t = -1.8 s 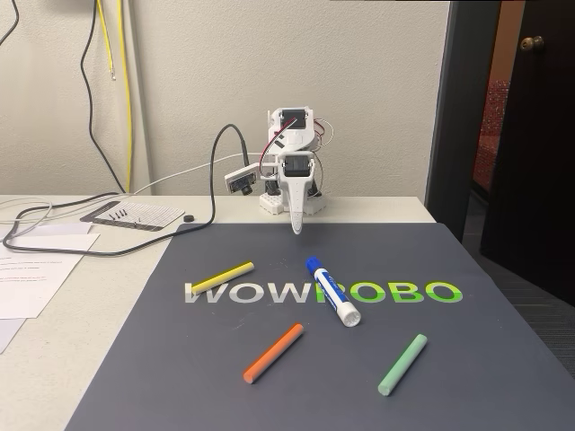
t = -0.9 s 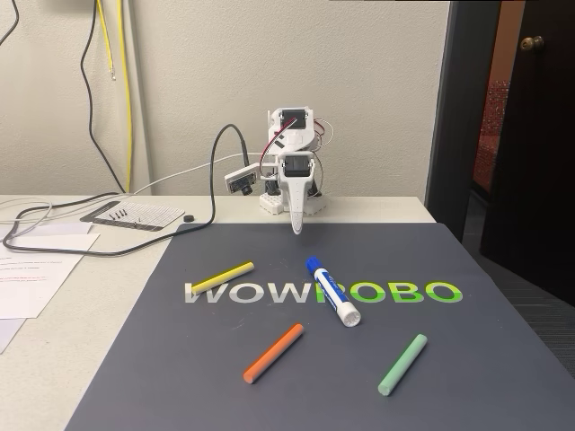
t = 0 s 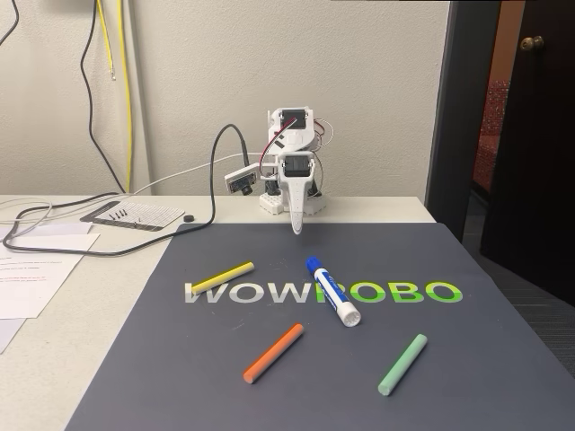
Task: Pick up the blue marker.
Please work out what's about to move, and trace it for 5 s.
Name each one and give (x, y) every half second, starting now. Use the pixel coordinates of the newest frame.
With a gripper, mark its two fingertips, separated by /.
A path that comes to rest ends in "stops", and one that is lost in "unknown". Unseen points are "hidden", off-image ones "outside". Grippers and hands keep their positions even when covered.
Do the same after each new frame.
gripper: (298, 233)/(298, 233) (298, 233)/(298, 233) (298, 233)/(298, 233) (298, 224)/(298, 224) (304, 186)/(304, 186) (313, 152)/(314, 151) (337, 159)/(348, 157) (348, 204)/(375, 202) (344, 244)/(388, 242) (332, 281)/(376, 280) (318, 290)/(363, 290)

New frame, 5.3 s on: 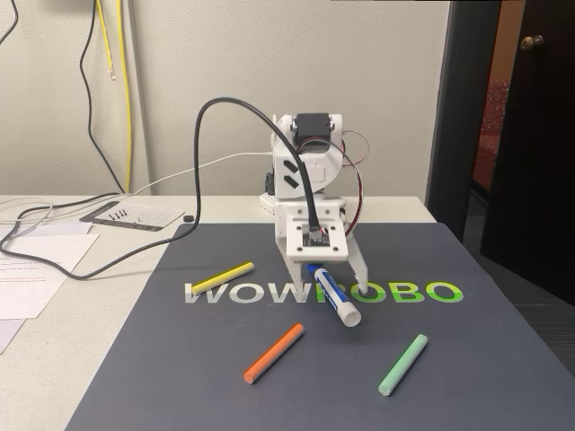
blue and white marker: (332, 291) (332, 291) (333, 293) (335, 285) (343, 235) (352, 136) (333, 64) (321, 82) (316, 134) (314, 176) (312, 193)
gripper: (306, 299)/(350, 299) (309, 305)/(352, 304) (327, 305)/(337, 305) (328, 303)/(337, 303) (333, 257)/(344, 257) (335, 153)/(342, 149) (301, 78)/(301, 70) (295, 82)/(294, 76) (294, 145)/(292, 141) (294, 196)/(292, 192) (290, 205)/(289, 201)

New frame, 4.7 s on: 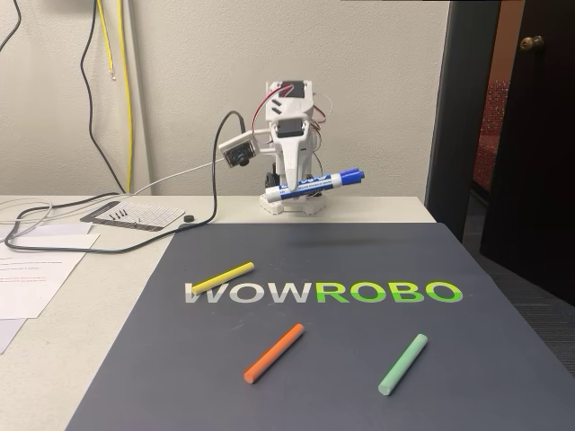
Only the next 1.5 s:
blue and white marker: (314, 185) (311, 198) (315, 199) (319, 199)
gripper: (295, 202)/(293, 198) (291, 213)/(289, 209) (296, 214)/(295, 210) (299, 213)/(298, 209)

